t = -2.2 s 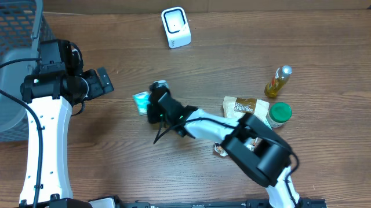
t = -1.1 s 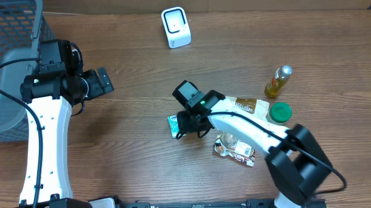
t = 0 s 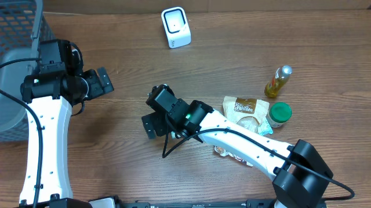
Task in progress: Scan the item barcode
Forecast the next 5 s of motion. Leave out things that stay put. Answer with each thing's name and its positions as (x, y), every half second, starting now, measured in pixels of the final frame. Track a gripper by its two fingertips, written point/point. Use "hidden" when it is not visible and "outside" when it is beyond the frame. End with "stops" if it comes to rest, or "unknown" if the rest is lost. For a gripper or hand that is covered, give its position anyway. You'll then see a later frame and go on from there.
teal tissue pack: (176, 127) hidden hidden hidden hidden hidden (173, 127) hidden (176, 125) (176, 115) (165, 119)
robot's right gripper: (149, 126)/(172, 116) (160, 124)/(172, 119) (161, 129)/(172, 124) (165, 130)/(175, 125) (160, 124)/(174, 118) (166, 127)/(178, 122) (172, 127)/(181, 123) (178, 125)/(179, 124) (176, 125)/(176, 125) (175, 112)/(175, 112) (165, 116)/(165, 116)

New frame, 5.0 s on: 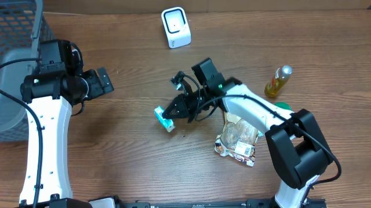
robot's right gripper: (165, 116)/(165, 116) (169, 120)/(169, 120) (168, 119)/(168, 119) (169, 118)/(171, 118) (167, 121)/(180, 120) (165, 110)/(184, 106) (161, 125)/(182, 116) (162, 126)/(182, 118) (168, 125)/(178, 121) (172, 126)/(182, 122) (170, 117)/(176, 115)

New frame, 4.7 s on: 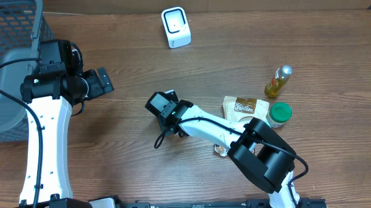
robot's right gripper: (167, 124)/(181, 118) (167, 118)/(180, 113) (162, 120)/(186, 111) (168, 114)/(195, 106) (176, 113)/(204, 106) (176, 112)/(203, 106) (178, 112)/(206, 106) (193, 107)/(210, 105) (199, 114)/(199, 114) (195, 114)/(195, 114) (196, 118)/(197, 118)

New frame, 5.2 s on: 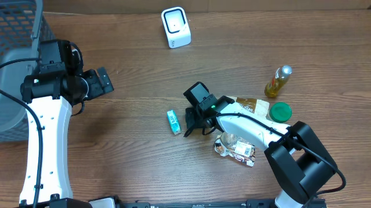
teal tissue pack: (173, 122) (173, 122) (173, 122) (171, 123) (167, 125) (162, 127) stops
robot's right gripper: (193, 121)/(193, 121) (189, 124)/(189, 124) (184, 125)/(184, 125) (178, 127)/(178, 127) (169, 128)/(183, 125) (168, 119)/(177, 117) (165, 123)/(173, 120) (164, 123)/(173, 119) (165, 125)/(174, 121) (165, 126)/(173, 123) (165, 126)/(172, 124)

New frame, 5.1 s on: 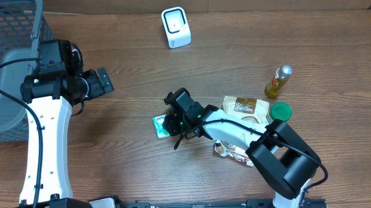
teal tissue pack: (162, 127) (162, 127) (164, 129) (171, 123) (188, 121) (203, 128) (207, 128) (208, 125) (210, 113) (213, 77) hidden
robot's right gripper: (165, 127)/(172, 124) (167, 127)/(169, 126) (168, 129)/(168, 129) (175, 119)/(175, 119) (191, 121)/(191, 121) (211, 125)/(211, 125) (212, 127)/(212, 127) (210, 126)/(210, 126) (215, 114)/(215, 114) (221, 70)/(221, 70) (194, 32)/(194, 32)

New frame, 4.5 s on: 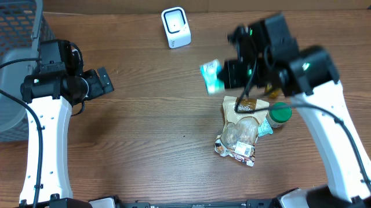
teal tissue pack: (213, 77) hidden hidden hidden hidden (178, 14) hidden hidden (254, 99) (260, 107) (261, 106)
robot's right gripper: (221, 74)/(221, 74) (196, 33)/(196, 33) (183, 25)/(183, 25) (177, 21)/(177, 21) (184, 11)/(184, 11) (182, 18)/(182, 18) (186, 13)/(186, 13) (229, 45)/(229, 45) (258, 94)/(258, 94) (248, 100)/(269, 101) (226, 92)/(253, 95)

